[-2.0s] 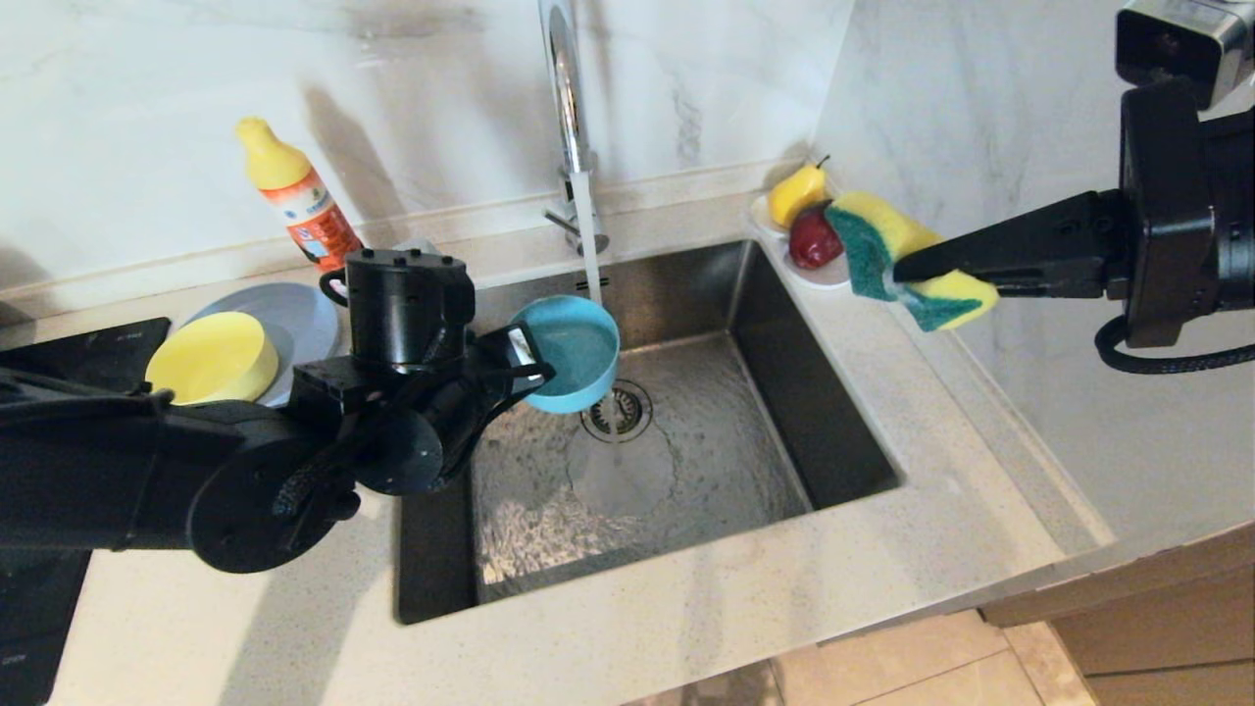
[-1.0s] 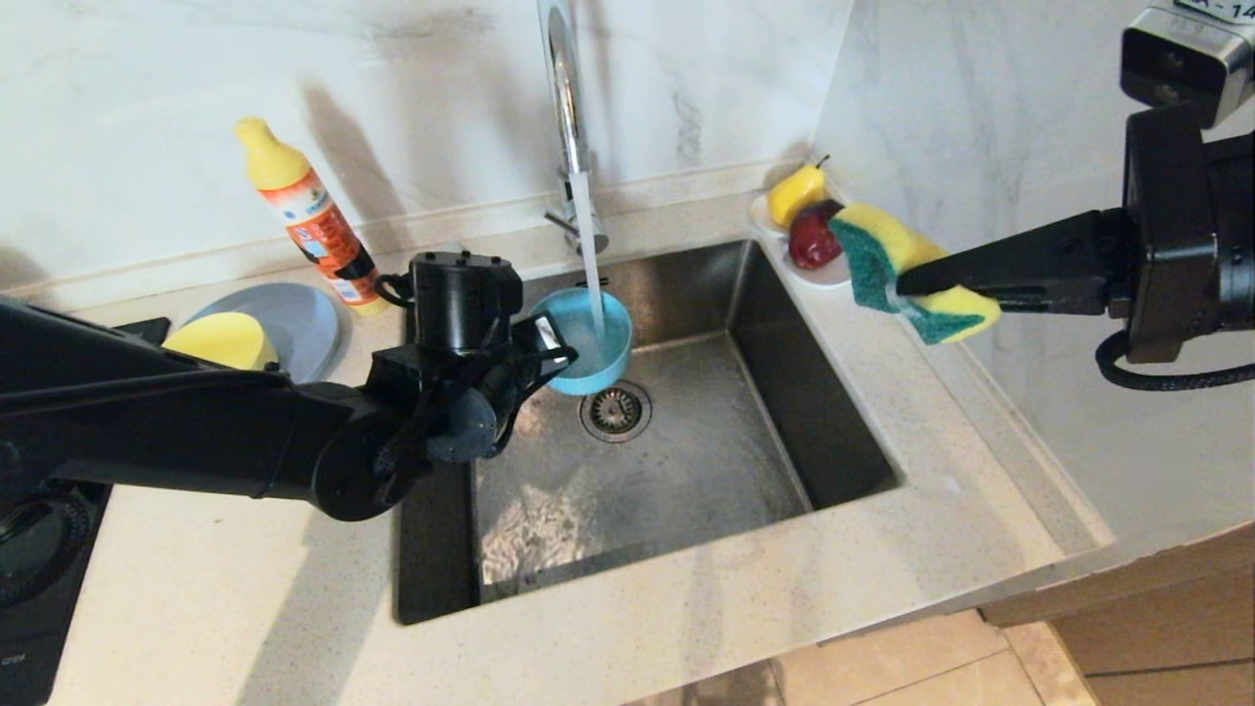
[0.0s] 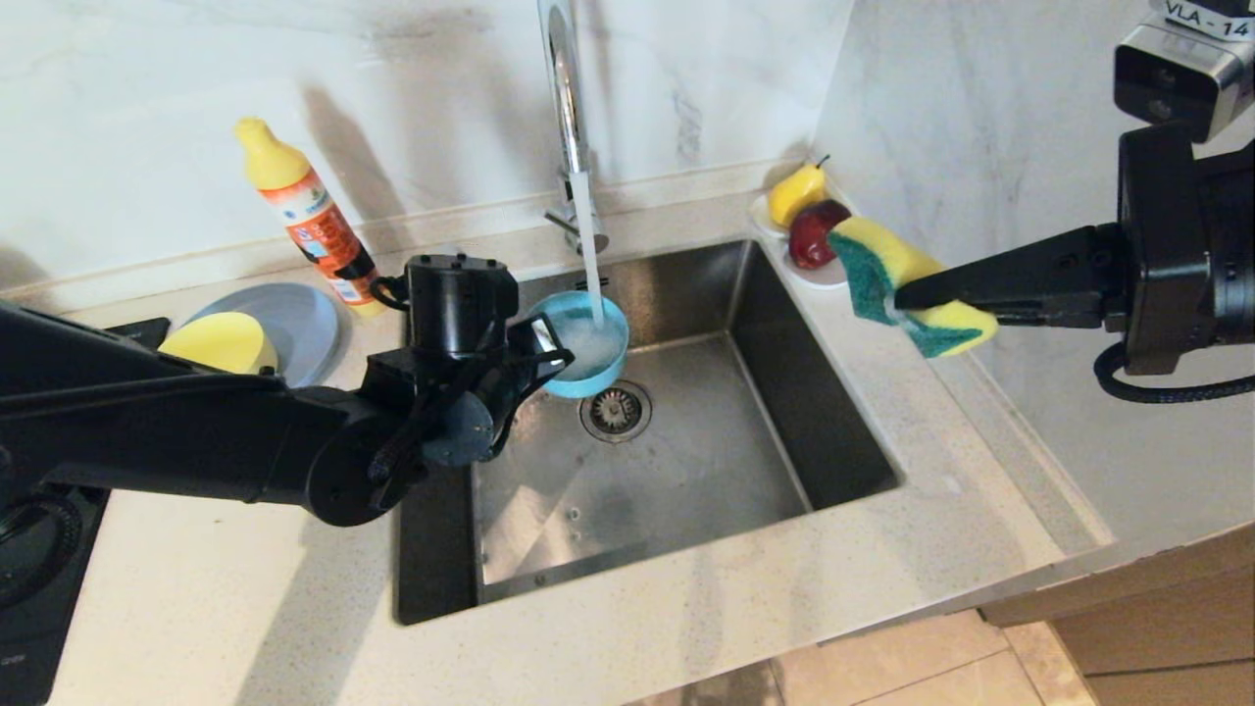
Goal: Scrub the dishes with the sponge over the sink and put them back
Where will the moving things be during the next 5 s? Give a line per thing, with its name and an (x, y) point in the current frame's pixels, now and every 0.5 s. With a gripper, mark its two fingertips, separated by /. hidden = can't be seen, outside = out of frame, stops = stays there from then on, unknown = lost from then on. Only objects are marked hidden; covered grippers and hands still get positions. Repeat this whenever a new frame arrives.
blue bowl: (575, 345) (540, 334) (491, 311) (451, 261) (434, 224) (421, 194) (404, 169) (396, 156) (402, 175) (416, 215) (430, 255)
yellow and green sponge: (910, 288) (908, 296) (901, 309) (890, 320) (888, 319) (889, 320) (885, 327) (882, 333) (882, 338) stops
robot's left gripper: (520, 339)/(521, 338) (483, 319)/(485, 318) (421, 288)/(423, 288) (376, 247)/(378, 247) (354, 195)/(357, 195) (334, 145)/(336, 146) (320, 120)/(322, 120) (307, 98)/(310, 99) (304, 98)/(307, 99) (324, 116)/(327, 117) (368, 192)/(370, 193)
robot's right gripper: (898, 304)/(899, 305) (896, 310)/(898, 311) (887, 325)/(888, 327) (878, 336)/(879, 337) (876, 334)/(877, 336) (879, 335)/(880, 336) (871, 342)/(873, 344) (869, 351)/(871, 352) (870, 353)/(872, 354) (869, 354)/(871, 356) (866, 362)/(867, 363)

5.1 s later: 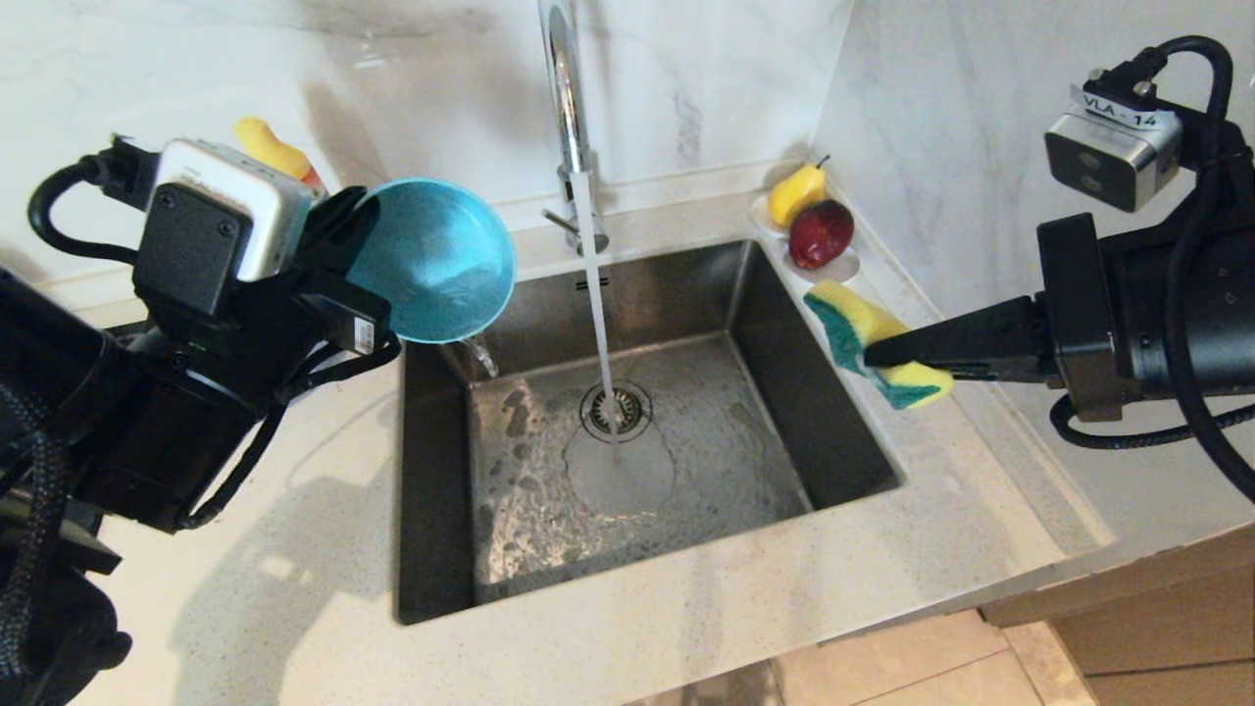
blue bowl: (431, 261) (425, 279) (417, 294) (403, 290) (395, 282) (384, 283) (373, 284) (316, 290) (212, 310) (125, 348) (39, 385)
yellow and green sponge: (878, 347) (877, 348) (877, 348) (882, 345) (882, 347) (883, 358) (884, 370) (885, 384) (886, 398) (883, 404) (880, 409)
robot's left gripper: (368, 202)/(370, 203) (368, 235)/(370, 236) (367, 240)/(369, 241) (362, 238)/(363, 239) (343, 226)/(345, 227) (333, 226)/(334, 227) (319, 263)/(321, 263) (269, 274)/(270, 273) (113, 301)/(115, 300) outside outside
robot's right gripper: (866, 363)/(867, 364) (867, 365)/(868, 366) (864, 366)/(865, 367) (871, 361)/(872, 362) (870, 362)/(872, 364) (865, 370)/(866, 371) (870, 385)/(872, 386) (873, 409)/(874, 410) (873, 417)/(875, 418) (871, 418)/(872, 419) (870, 429)/(872, 430)

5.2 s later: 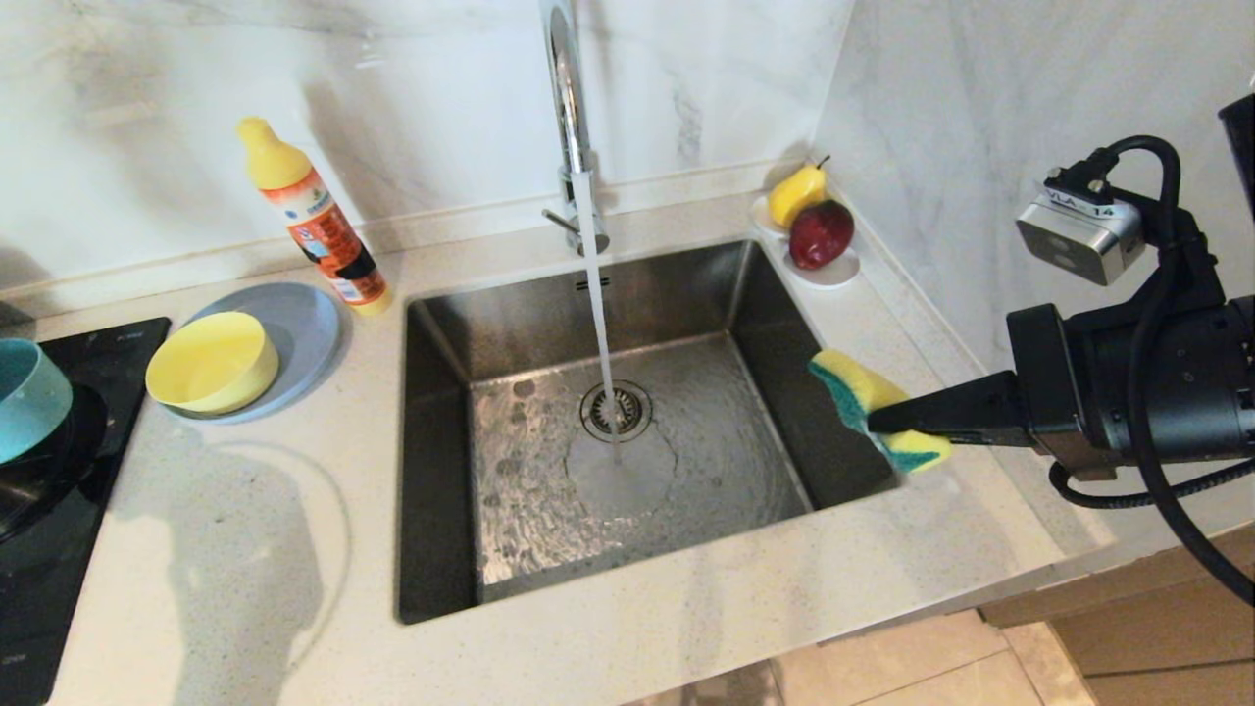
blue bowl: (4, 400) (0, 409) (12, 394) (52, 385) (72, 371) (66, 363) stops
yellow and green sponge: (878, 412) (877, 416) (873, 419) (874, 420) (878, 418) (877, 418) (882, 423) (889, 428) (898, 432) (905, 441) (905, 450)
robot's left gripper: outside outside outside outside (1, 399)/(3, 398) outside outside/(15, 366) outside/(51, 316) (41, 382)/(114, 304) (54, 387)/(133, 321) (58, 373)/(67, 368)
robot's right gripper: (870, 430)/(872, 431) (867, 434)/(868, 435) (863, 440)/(865, 441) (862, 440)/(863, 441) (867, 438)/(868, 439) (867, 438)/(868, 439) (874, 440)/(875, 440) (881, 444)/(883, 445) (895, 445)/(897, 446) (898, 464)/(899, 465) (899, 473)/(900, 473)

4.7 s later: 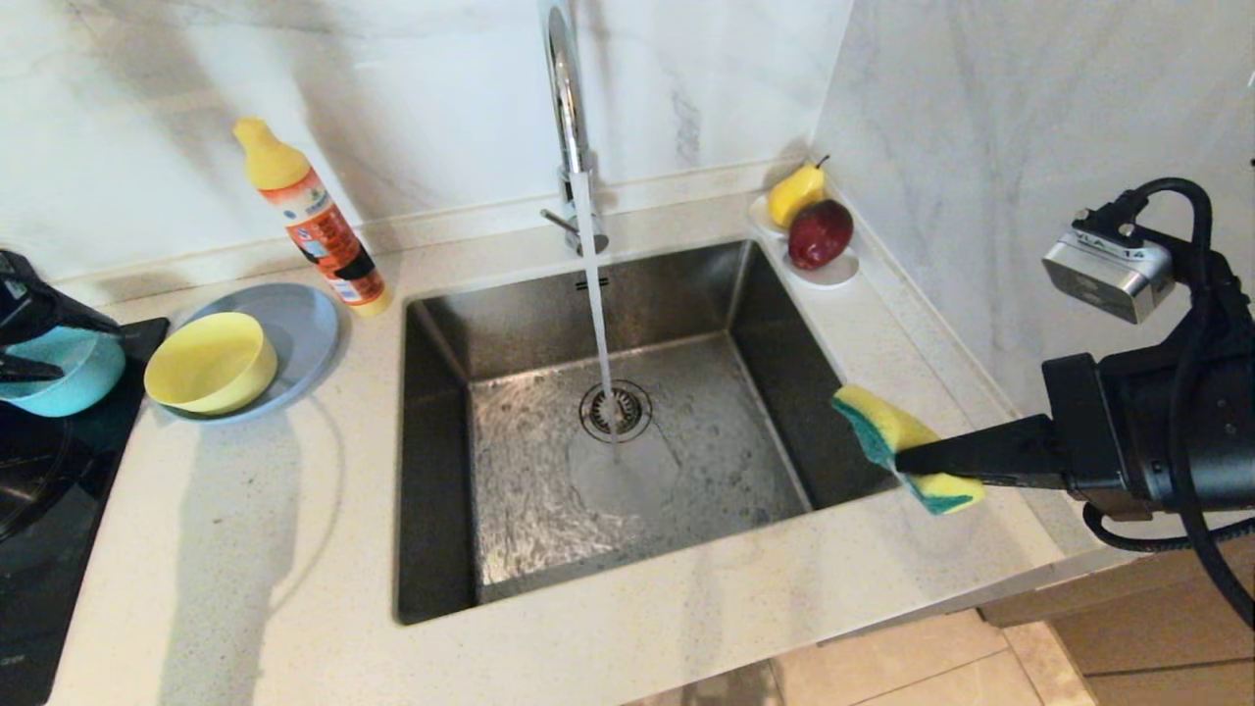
robot's left gripper: (55, 373)/(110, 330) (76, 392)/(77, 391) (97, 397)/(141, 374) (88, 417)/(169, 373) (106, 433)/(196, 381) (136, 431)/(222, 375) (143, 416)/(224, 358) (133, 393)/(215, 336) (140, 388)/(220, 333) (156, 385)/(232, 332) (170, 381)/(244, 329)

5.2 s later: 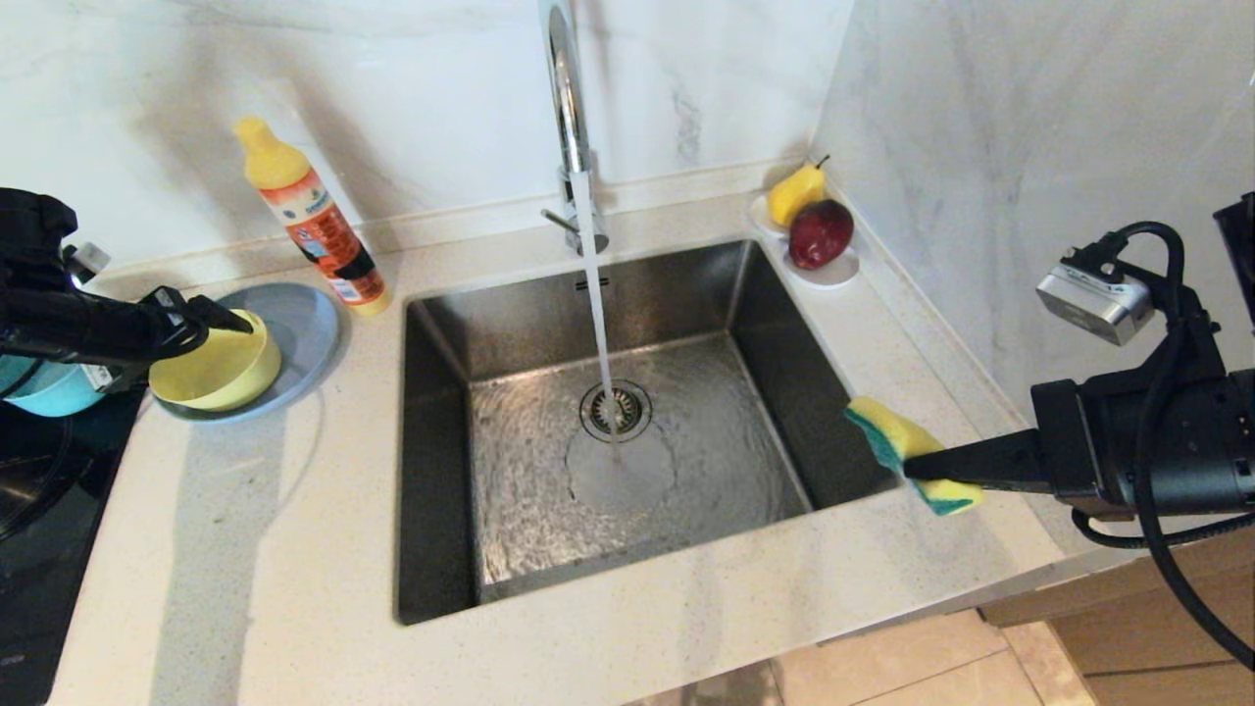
yellow bowl: (216, 361) (229, 353) (243, 333) (232, 304) (254, 267) (350, 273) (459, 288) (536, 302) (573, 317) (579, 327) (582, 348)
yellow and green sponge: (912, 457) (913, 454) (915, 450) (923, 454) (933, 456) (941, 453) (952, 463) (958, 477) (957, 482) stops
robot's left gripper: (171, 379)/(244, 328) (186, 365)/(228, 336) (210, 355)/(211, 354) (193, 334)/(194, 333) (187, 296)/(188, 295) (297, 300)/(298, 299) (419, 321)/(420, 320) (498, 334)/(499, 333) (525, 336)/(526, 336) (528, 347)/(529, 346) (533, 364)/(534, 363)
robot's right gripper: (905, 476)/(907, 476) (906, 473)/(907, 474) (906, 469)/(908, 469) (915, 468)/(916, 469) (929, 477)/(930, 477) (933, 473)/(934, 473) (945, 484)/(947, 485) (949, 503)/(951, 504) (949, 505)/(950, 505) stops

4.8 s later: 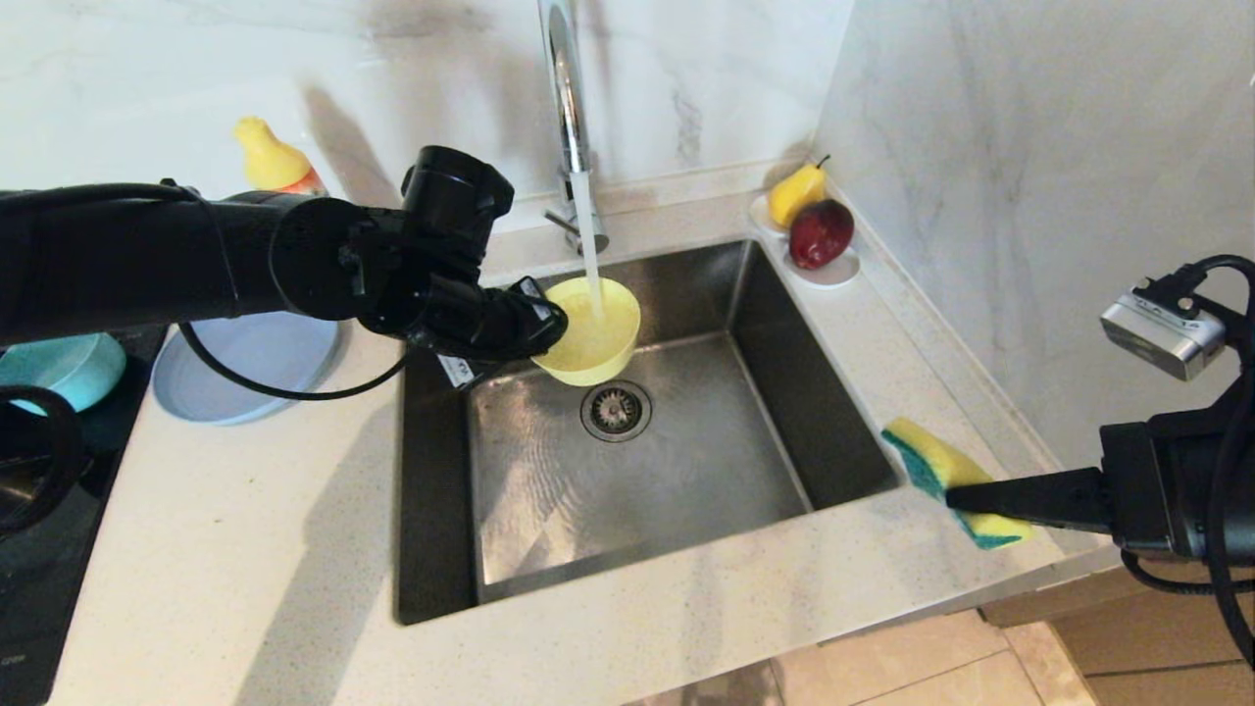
yellow bowl: (584, 331) (576, 371) (540, 362) (515, 318) (511, 327) (513, 344) (514, 350) (513, 358) (527, 373) (542, 387) (551, 396)
yellow and green sponge: (955, 484) (956, 495) (942, 486) (928, 485) (910, 478) (905, 482) (905, 484) (906, 482) (895, 469) (885, 457) (878, 449)
robot's left gripper: (534, 352)/(535, 352) (522, 386)/(523, 386) (483, 357)/(484, 356) (457, 310)/(459, 310) (444, 298)/(446, 298) (457, 338)/(458, 338) (449, 325)/(450, 325) (453, 348)/(454, 348) (470, 381)/(471, 381) (474, 418)/(475, 418) (521, 374)/(522, 374)
robot's right gripper: (949, 505)/(950, 506) (948, 517)/(949, 517) (934, 510)/(935, 510) (918, 504)/(919, 505) (900, 501)/(901, 502) (896, 503)/(898, 504) (896, 505)/(897, 505) (902, 504)/(903, 504) (905, 503)/(906, 503) (894, 488)/(895, 488) (849, 474)/(850, 475)

